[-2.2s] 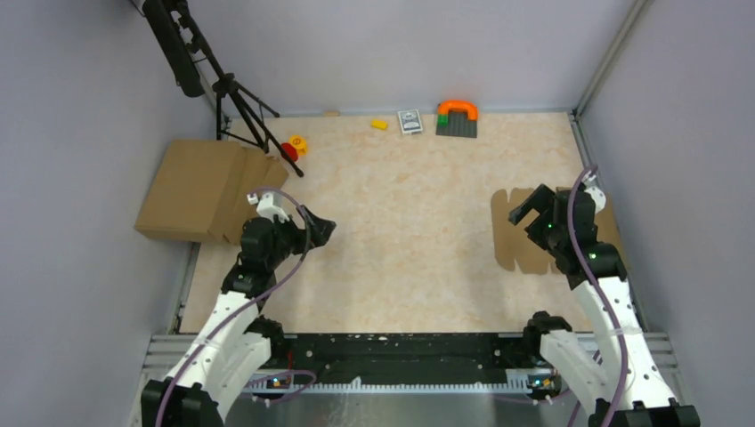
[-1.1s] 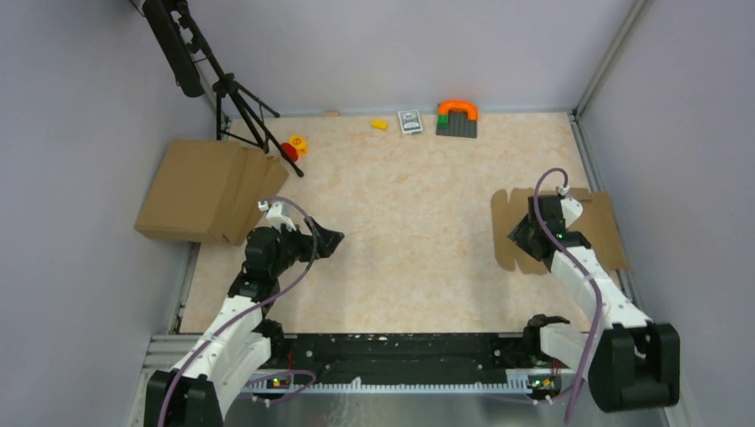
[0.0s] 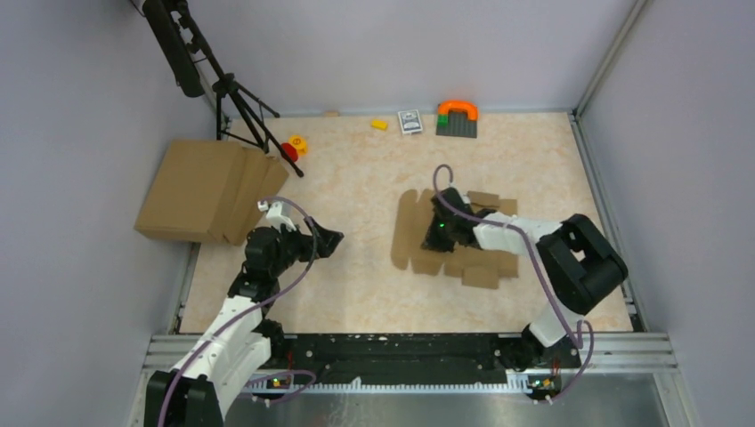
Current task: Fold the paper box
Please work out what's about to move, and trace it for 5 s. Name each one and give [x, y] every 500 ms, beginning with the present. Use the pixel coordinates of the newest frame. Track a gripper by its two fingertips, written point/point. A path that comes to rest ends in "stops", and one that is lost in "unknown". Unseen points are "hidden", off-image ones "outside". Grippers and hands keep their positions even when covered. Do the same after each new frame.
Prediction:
flat brown cardboard box blank: [455, 236] [433, 244] [433, 244] [432, 244] [428, 243] [426, 242] [422, 243] [413, 246] [403, 250] stops
robot's left gripper: [319, 237]/[341, 234] [331, 246]/[353, 241] [354, 253]/[377, 248] [370, 248]/[388, 241] [376, 245]/[383, 240] [373, 243]/[376, 241] [377, 240]/[377, 240] [356, 250]/[374, 243] [379, 239]/[379, 239] [412, 236]/[412, 236] [423, 230]/[423, 230]
robot's right gripper: [424, 244]/[424, 245] [431, 202]/[447, 208] [481, 241]/[506, 256] [476, 242]/[492, 253] [480, 250]/[487, 255] [482, 252]/[486, 255] [476, 249]/[482, 253] [472, 261]/[473, 261] [464, 263]/[464, 263] [460, 264]/[460, 264] [450, 255]/[457, 258]

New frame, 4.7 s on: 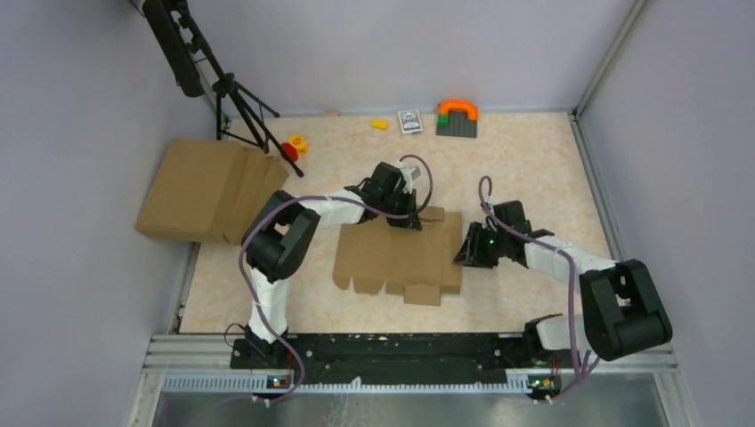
robot's left gripper: [422, 228]/[422, 228] [423, 230]/[423, 230] [432, 213]/[432, 213] [439, 202]/[439, 202] [431, 206]/[431, 206] [422, 269]/[422, 269] [416, 300]/[416, 300] [416, 301]/[416, 301] [389, 231]/[397, 234] [405, 190]/[405, 190] [409, 203]/[409, 203]
robot's right gripper: [454, 261]/[463, 263] [448, 255]/[451, 257] [448, 256]/[449, 256] [450, 258]/[450, 258] [451, 254]/[451, 254] [451, 252]/[452, 252] stops

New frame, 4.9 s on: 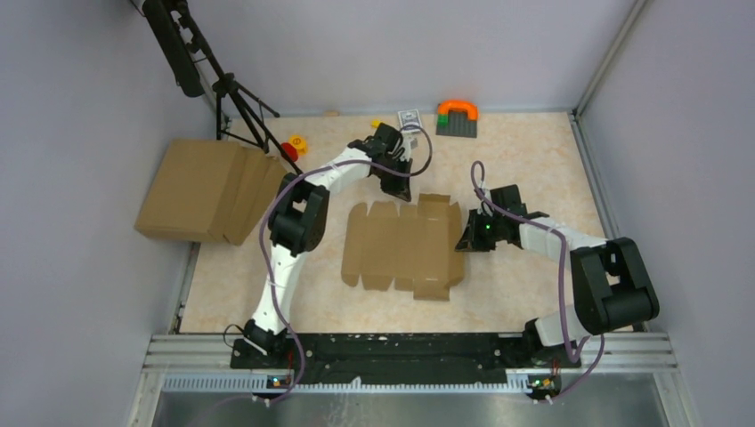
robot's left gripper: [410, 199]/[410, 199] [410, 213]/[410, 213] [404, 230]/[404, 230] stops
robot's right gripper: [456, 249]/[457, 249] [457, 248]/[457, 248] [457, 247]/[457, 247] [456, 244]/[462, 246] [459, 219]/[476, 222] [464, 205]/[466, 206] [455, 206]/[455, 207] [456, 205]/[456, 205] [458, 220]/[458, 221] stops

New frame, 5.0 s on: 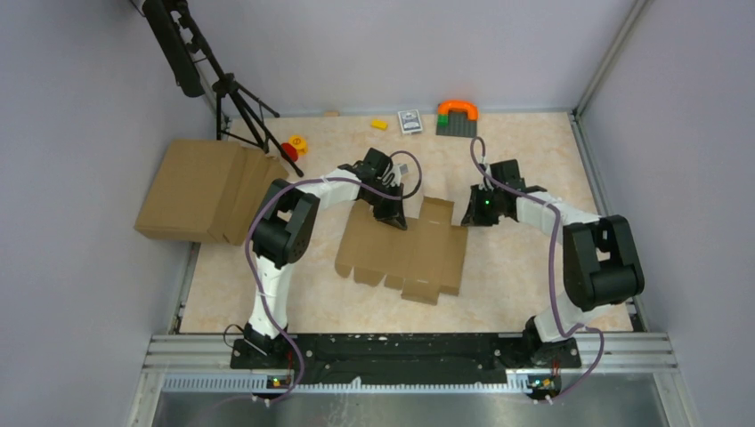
robot's left gripper: [405, 227]/[405, 227] [405, 227]/[405, 227] [405, 227]/[405, 227] [404, 226]/[404, 226] [400, 210]/[401, 210] [412, 196]/[413, 196] [405, 224]/[405, 224] stops

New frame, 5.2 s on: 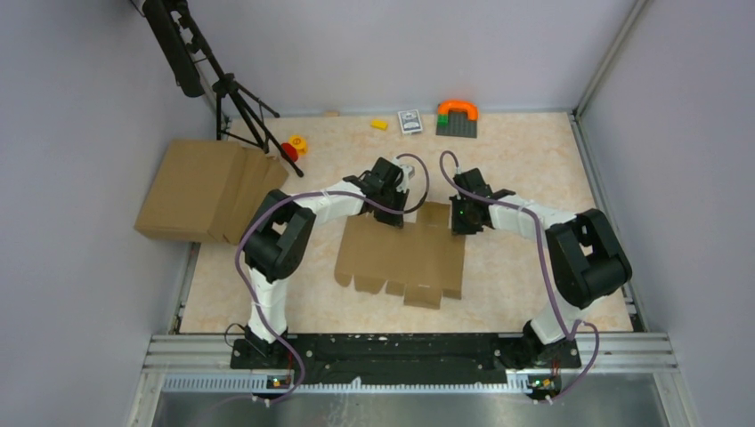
robot's left gripper: [402, 226]/[402, 226] [402, 226]/[402, 226] [385, 224]/[391, 226] [378, 303]/[378, 303] [396, 303]/[396, 303] [390, 290]/[390, 290] [393, 277]/[393, 277] [394, 272]/[394, 272] [397, 270]/[397, 270] [399, 267]/[399, 267] [392, 263]/[392, 263]

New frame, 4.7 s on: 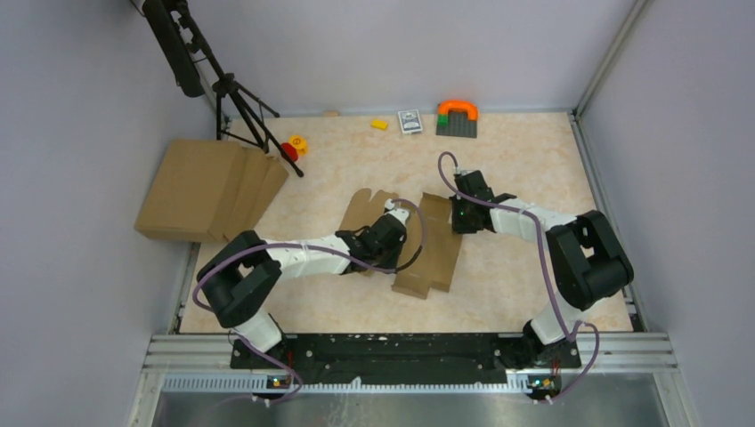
robot's right gripper: [455, 231]/[455, 231] [454, 231]/[455, 231] [454, 231]/[455, 231] [456, 232]/[456, 232] [440, 250]/[441, 250] [435, 301]/[435, 301] [441, 281]/[441, 281] [445, 277]/[445, 277] [445, 271]/[446, 271] [451, 263]/[452, 263] [450, 266]/[450, 266]

